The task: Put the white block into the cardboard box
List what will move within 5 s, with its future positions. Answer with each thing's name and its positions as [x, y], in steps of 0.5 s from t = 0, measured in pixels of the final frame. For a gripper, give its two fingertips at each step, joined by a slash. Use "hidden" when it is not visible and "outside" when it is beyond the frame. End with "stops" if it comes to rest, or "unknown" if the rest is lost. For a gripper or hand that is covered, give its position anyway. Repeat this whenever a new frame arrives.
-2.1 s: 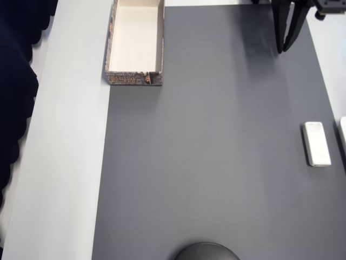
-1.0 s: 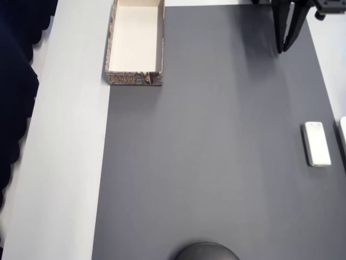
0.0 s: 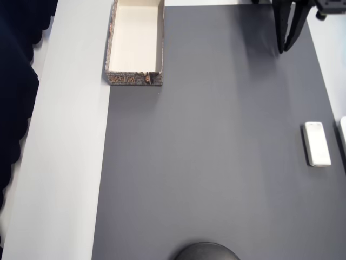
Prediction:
black gripper: [281, 53]/[286, 51] [284, 50]/[289, 48] [290, 58]/[295, 57] [297, 69]/[303, 68] [308, 92]/[313, 90] [314, 108]/[319, 107] [319, 120]/[325, 119] [322, 126]/[328, 125] [326, 130]/[332, 129] [320, 122]/[325, 120] [315, 120]/[322, 119]

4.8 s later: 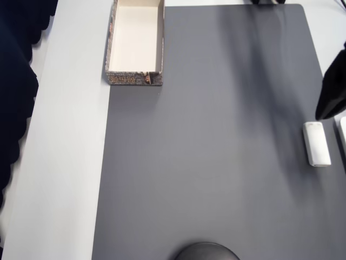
black gripper: [317, 120]/[323, 119] [312, 120]/[321, 120] [311, 120]/[336, 120] [312, 128]/[338, 127] [313, 136]/[341, 134] [314, 142]/[343, 139] [311, 141]/[340, 138] [309, 141]/[337, 138] [306, 145]/[334, 142] [306, 148]/[333, 145] [303, 147]/[329, 144]

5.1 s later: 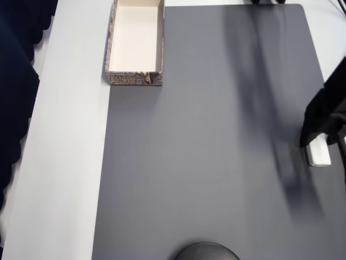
white block: [317, 144] [317, 144] [317, 144] [316, 143] [314, 140] [314, 134] [314, 117] [307, 99] [276, 76] [228, 50] [184, 25]
black gripper: [302, 147]/[329, 144] [303, 150]/[330, 147] [304, 147]/[328, 144] [304, 146]/[327, 143] [304, 143]/[326, 140] [304, 137]/[325, 134] [303, 119]/[325, 116] [296, 100]/[319, 98] [265, 76]/[288, 76] [219, 50]/[240, 53] [177, 25]/[196, 30]

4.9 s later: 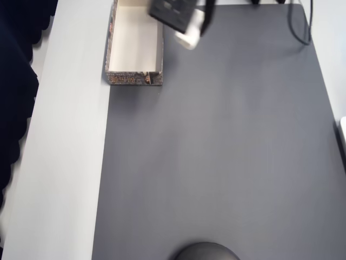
white block: [190, 29] [158, 9] [143, 3] [137, 12] [138, 14] [139, 14] [140, 21] [140, 30] [140, 36] [138, 38] [136, 42]
black gripper: [183, 29]/[202, 34] [153, 8]/[169, 16] [137, 0]/[152, 10] [131, 8]/[146, 20] [130, 13]/[146, 20] [131, 17]/[148, 19] [132, 25]/[149, 26] [132, 33]/[148, 34] [132, 39]/[149, 39] [130, 40]/[147, 41] [128, 39]/[149, 41]

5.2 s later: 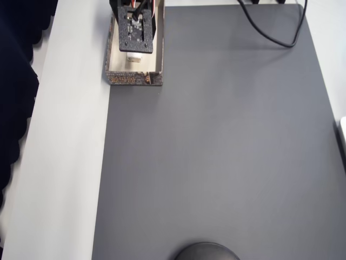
black gripper: [127, 38]/[151, 40] [127, 9]/[151, 15] [171, 12]/[179, 12] [253, 46]/[258, 45] [279, 45]/[285, 43] [298, 45]/[304, 43] [287, 47]/[292, 45] [279, 49]/[284, 47] [278, 50]/[283, 48] stops

